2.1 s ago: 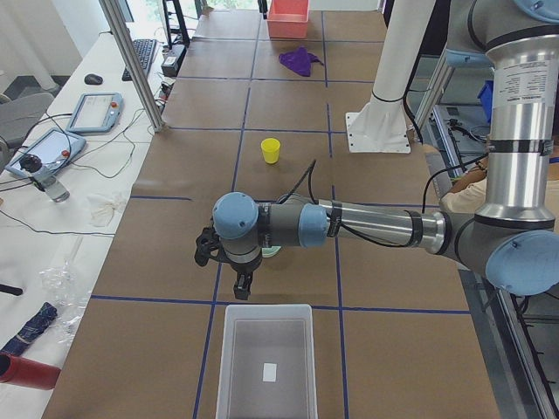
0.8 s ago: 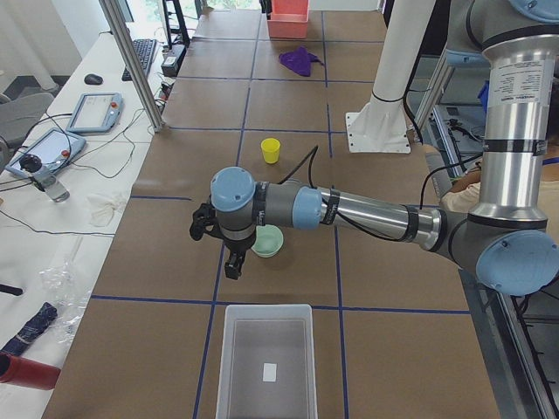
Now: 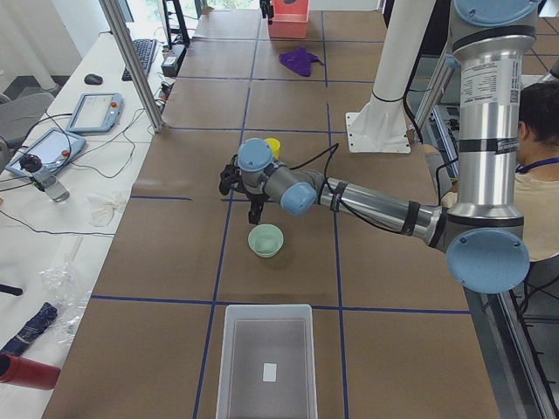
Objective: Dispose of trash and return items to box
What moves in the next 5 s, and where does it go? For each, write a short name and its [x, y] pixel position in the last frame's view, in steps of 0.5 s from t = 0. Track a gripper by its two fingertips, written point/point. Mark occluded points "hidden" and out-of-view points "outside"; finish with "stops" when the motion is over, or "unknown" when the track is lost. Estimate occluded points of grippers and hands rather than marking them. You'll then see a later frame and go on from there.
yellow cup: [271, 150] [271, 150] [271, 150] [271, 150] [271, 150] [272, 148] [271, 145] [247, 146] [259, 208] [274, 274] [288, 340]
left gripper: [253, 223]/[254, 219] [268, 194]/[268, 189] [283, 165]/[282, 160] [281, 165]/[280, 160] [279, 165]/[278, 161] [278, 160]/[277, 156] [275, 154]/[274, 150] [250, 155]/[250, 152] [256, 222]/[257, 219] [264, 293]/[265, 289] [272, 363]/[274, 359]
right gripper: [270, 24]/[270, 21] [270, 24]/[270, 22] [270, 25]/[270, 23] [270, 27]/[270, 24] [271, 28]/[271, 25] [271, 28]/[271, 26] [271, 29]/[271, 27] [274, 35]/[274, 32] [275, 38]/[275, 36] [275, 41]/[275, 39] [276, 45]/[276, 42]

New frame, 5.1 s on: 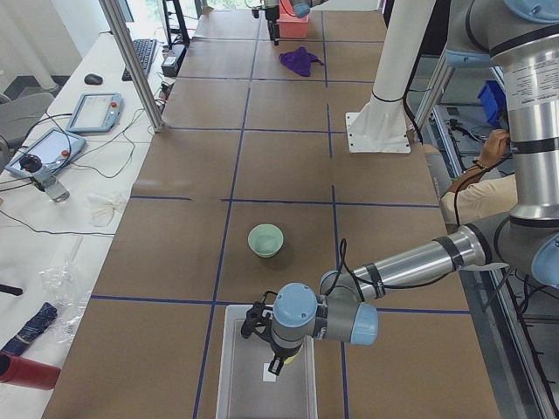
yellow cup: [290, 350] hidden hidden hidden [290, 335] stops
purple cloth: [299, 61] [299, 61] [299, 61] [299, 61] [298, 60] [290, 42] [282, 24] [281, 13] [286, 9] [289, 10] [290, 12]
left gripper: [273, 374]/[275, 369] [280, 377]/[282, 372] [278, 370]/[280, 365] [272, 359]/[274, 353] [260, 339]/[262, 333] [262, 313]/[264, 307] [264, 287]/[266, 281] [265, 273]/[266, 266] [263, 269]/[264, 263] [265, 268]/[265, 262] [267, 266]/[267, 261]
right gripper: [276, 45]/[276, 43] [287, 48]/[287, 45] [295, 48]/[295, 46] [302, 50]/[302, 47] [304, 53]/[304, 51] outside outside outside outside outside outside

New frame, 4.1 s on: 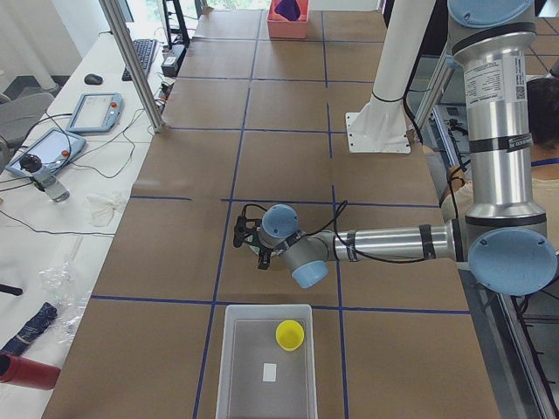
light green bowl: [266, 240] [266, 240] [266, 240] [266, 240] [269, 270] [272, 303] [275, 336] hidden hidden [258, 402] [258, 402]
left gripper: [263, 269]/[264, 263] [265, 267]/[266, 262] [267, 266]/[268, 261] [269, 265]/[270, 260] [269, 298]/[270, 294] [268, 336]/[270, 331] [268, 373]/[270, 369] [266, 395]/[268, 390] [254, 398]/[257, 392] [239, 394]/[241, 388] [235, 357]/[237, 352]
right gripper: outside outside outside [295, 6]/[295, 3] [292, 7]/[292, 4] [288, 8]/[288, 5] [284, 9]/[284, 6] stops

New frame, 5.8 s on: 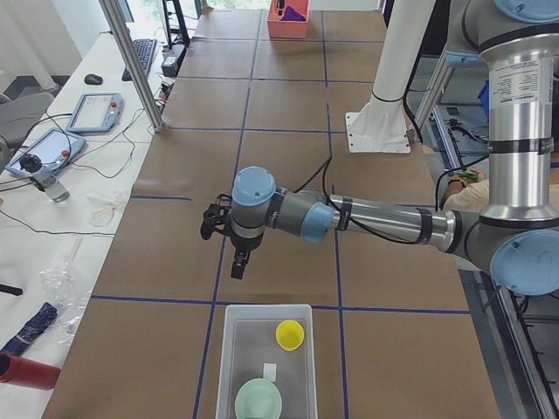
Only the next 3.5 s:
left gripper: [236, 278]/[238, 273] [250, 285]/[252, 280] [265, 292]/[266, 287] [269, 293]/[271, 287] [271, 290]/[273, 285] [279, 287]/[280, 282] [286, 284]/[288, 279] [292, 282]/[293, 277]

